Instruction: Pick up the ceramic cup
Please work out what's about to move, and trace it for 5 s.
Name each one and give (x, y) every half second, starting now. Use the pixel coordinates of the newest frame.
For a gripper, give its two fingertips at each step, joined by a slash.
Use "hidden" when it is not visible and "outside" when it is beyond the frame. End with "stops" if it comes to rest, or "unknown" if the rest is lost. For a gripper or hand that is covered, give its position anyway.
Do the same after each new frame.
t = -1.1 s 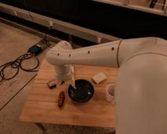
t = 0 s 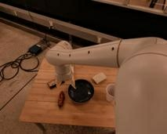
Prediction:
translucent white cup: (113, 92) (113, 92) (113, 92) (113, 92) (113, 92) (113, 93) (112, 92) (112, 92) (111, 88) (109, 85) (107, 82)
robot's right gripper: (59, 88)/(75, 86) (59, 88)/(76, 87) (73, 86)/(89, 86) (86, 85)/(101, 85) (94, 86)/(110, 87) (96, 89)/(111, 90) (98, 92)/(111, 93) (103, 92)/(107, 92) (101, 88)/(106, 87) (98, 84)/(103, 83) (98, 84)/(103, 83)

